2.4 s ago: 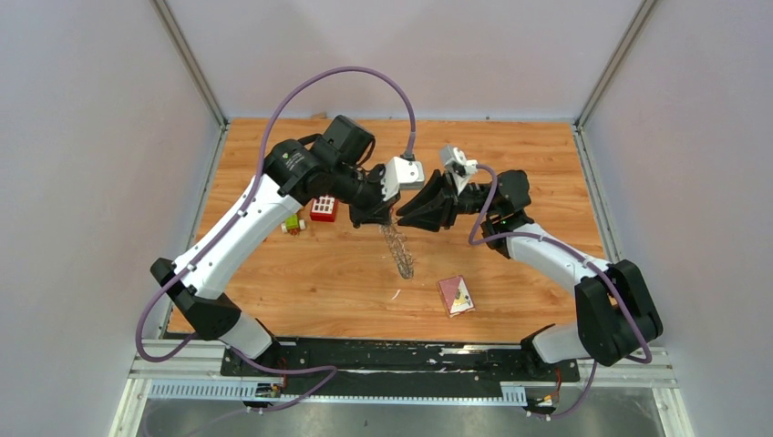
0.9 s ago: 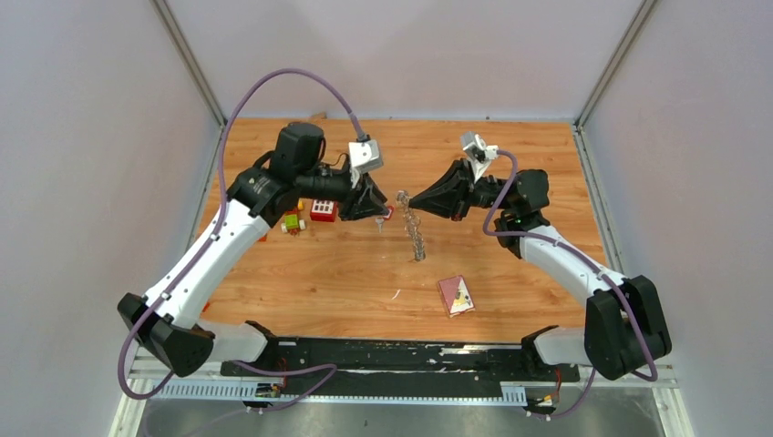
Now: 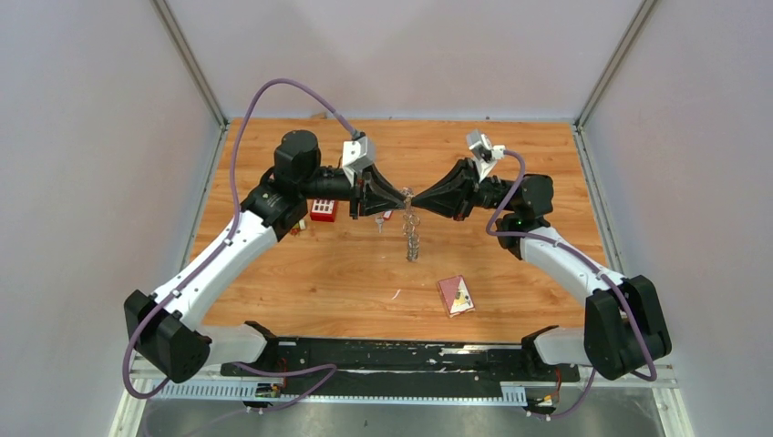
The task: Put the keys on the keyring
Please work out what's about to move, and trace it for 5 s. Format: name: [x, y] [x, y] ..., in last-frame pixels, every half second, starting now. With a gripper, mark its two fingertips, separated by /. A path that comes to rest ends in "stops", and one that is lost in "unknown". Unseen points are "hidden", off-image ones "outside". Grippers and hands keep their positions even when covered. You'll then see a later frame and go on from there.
large wire keyring with clips: [411, 226] [413, 227] [410, 227] [410, 228] [404, 234] [397, 243] [406, 245] [403, 243] [405, 246] [408, 250] [417, 253]
robot's left gripper: [406, 200]/[406, 205] [408, 200]/[408, 206] [410, 202]/[410, 203] [410, 202]/[410, 202] [395, 203]/[395, 203] [395, 215]/[395, 215] [406, 219]/[406, 219] [405, 220]/[405, 220] [405, 221]/[405, 221] [399, 217]/[401, 228] [388, 223]/[387, 240]
robot's right gripper: [411, 199]/[411, 199] [412, 199]/[411, 199] [412, 199]/[411, 199] [411, 200]/[411, 198] [417, 210]/[417, 196] [413, 213]/[413, 202] [409, 216]/[408, 210] [407, 220]/[406, 215] [405, 221]/[405, 220] [408, 226]/[408, 225] [418, 245]/[417, 244]

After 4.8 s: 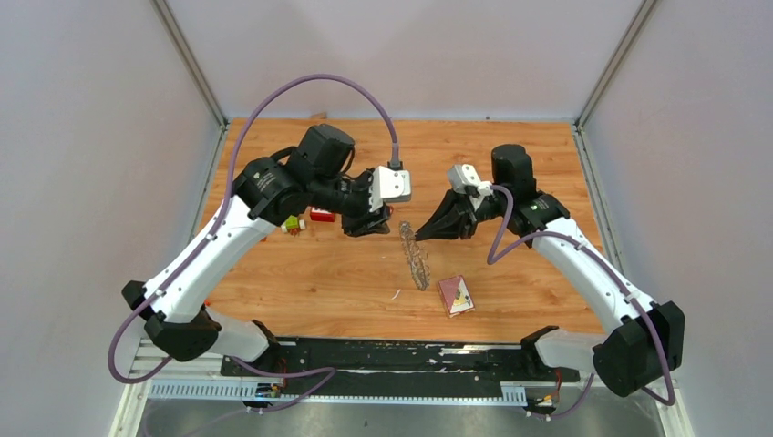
large wire keyring with clips: [414, 256] [420, 249] [428, 242] [435, 238] [434, 240] [428, 243] [422, 246] [420, 246] [416, 239] [409, 241] [401, 240]
robot's left gripper: [389, 214]/[389, 231] [387, 230]/[386, 247] [395, 224]/[394, 240] [414, 218]/[413, 232] [419, 219]/[418, 230] [423, 232]/[421, 240] [421, 230]/[421, 234] [422, 227]/[422, 227] [416, 220]/[416, 220] [406, 221]/[406, 221] [399, 218]/[399, 218]
robot's right gripper: [415, 236]/[415, 235] [420, 245]/[420, 244] [432, 224]/[432, 223] [439, 222]/[439, 221] [440, 226]/[440, 225] [429, 235]/[429, 234] [423, 228]/[423, 227] [423, 225]/[423, 224] [422, 227]/[423, 219] [423, 223]/[423, 215] [424, 220]/[425, 214]

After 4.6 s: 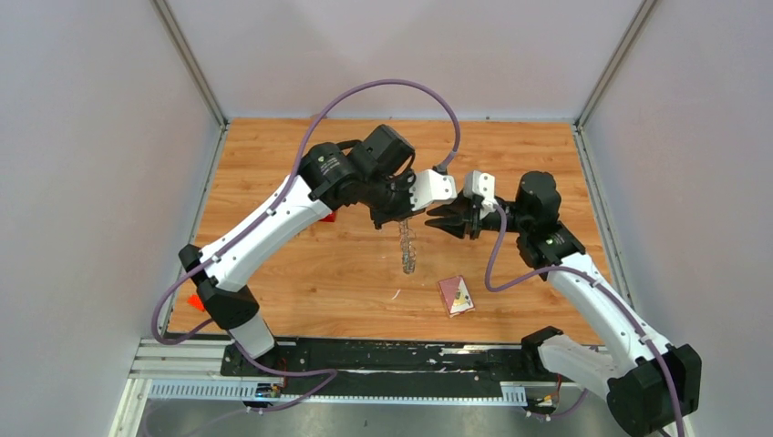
large wire keyring with clips: [407, 243] [402, 240] [420, 252] [419, 250] [420, 243] [419, 242] [424, 242] [421, 237] [424, 240] [429, 241] [430, 244]
robot's left gripper: [403, 219]/[403, 219] [402, 221]/[402, 221] [418, 228]/[418, 228] [419, 230]/[419, 230] [407, 217]/[407, 219] [417, 225]/[417, 228] [421, 222]/[421, 225] [421, 219]/[422, 224] [423, 217]/[423, 224] [427, 220]/[427, 225] [425, 223]/[425, 223]

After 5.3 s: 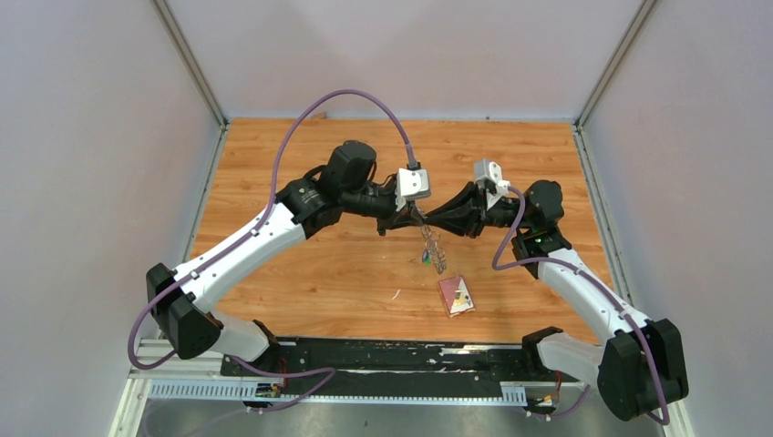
large wire keyring with clips: [431, 241] [430, 244] [430, 244] [428, 244] [424, 244] [415, 245] [372, 236] [351, 250] stops
robot's left gripper: [424, 224]/[424, 224] [424, 224]/[424, 224] [425, 223]/[425, 223] [425, 223]/[425, 224] [425, 225]/[425, 225] [416, 228]/[416, 228] [373, 216]/[373, 216] [346, 228]/[346, 228] [345, 231]/[345, 231] stops
robot's right gripper: [424, 219]/[425, 215] [425, 218]/[425, 216] [426, 217]/[426, 217] [426, 219]/[426, 218] [425, 220]/[425, 220] [428, 217]/[430, 199] [423, 201]/[432, 177] [388, 199]/[394, 185] [383, 220]/[387, 205] [382, 220]/[385, 209] [383, 219]/[385, 212]

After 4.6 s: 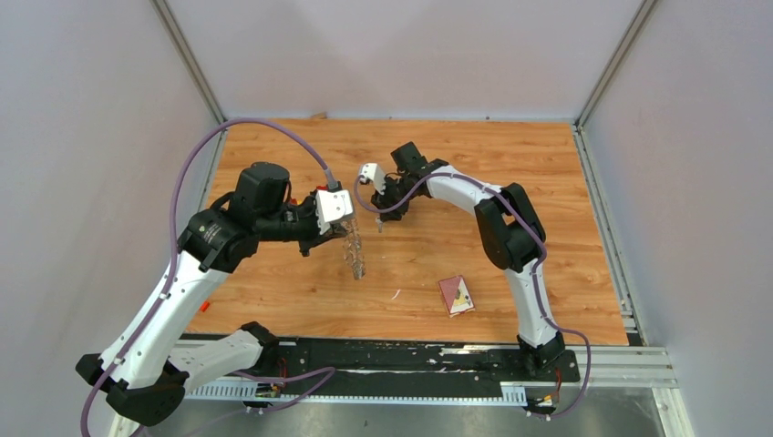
large wire keyring with clips: [353, 246] [350, 255] [351, 252] [354, 248] [354, 250] [354, 254] [355, 254] [353, 253] [352, 251] [359, 250] [380, 241]
key with red tag: [382, 221] [379, 219] [379, 218] [379, 218] [379, 218] [379, 217] [379, 217] [379, 216] [382, 216] [398, 218] [417, 228]
robot's left gripper: [346, 233]/[346, 233] [347, 234]/[347, 234] [348, 234]/[348, 234] [348, 234]/[348, 234] [348, 234]/[348, 234] [348, 234]/[348, 234] [348, 235]/[348, 235] [348, 235]/[348, 235] [348, 236]/[348, 236] [354, 232]/[354, 232] [377, 219]/[377, 219]
robot's right gripper: [383, 219]/[385, 210] [383, 219]/[385, 212] [383, 216]/[384, 214] [384, 216]/[384, 216] [383, 216]/[384, 211] [382, 216]/[384, 210] [381, 218]/[382, 213] [381, 217]/[382, 214] [381, 216]/[381, 215] [396, 208]/[396, 208] [416, 216]/[416, 215]

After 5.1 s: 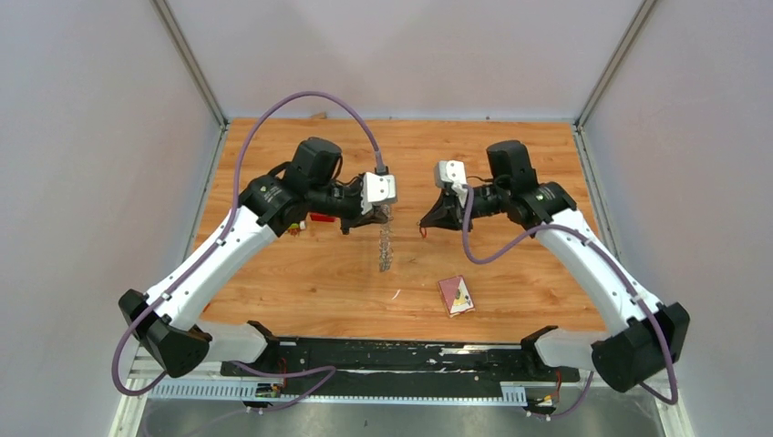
large wire keyring with clips: [385, 238] [408, 244] [403, 244] [403, 243] [403, 247] [408, 250] [406, 244] [405, 245] [405, 245] [407, 245] [405, 251]
key with red tag: [423, 231] [418, 238] hidden hidden hidden hidden [448, 237] [448, 237] [448, 237] hidden hidden
robot's left gripper: [387, 221]/[387, 221] [402, 222]/[402, 222] [402, 223]/[402, 223] [402, 224]/[402, 224] [403, 225]/[403, 225] [403, 225]/[403, 225] [403, 225]/[403, 225] [402, 227]/[402, 227] [402, 227]/[402, 227] stops

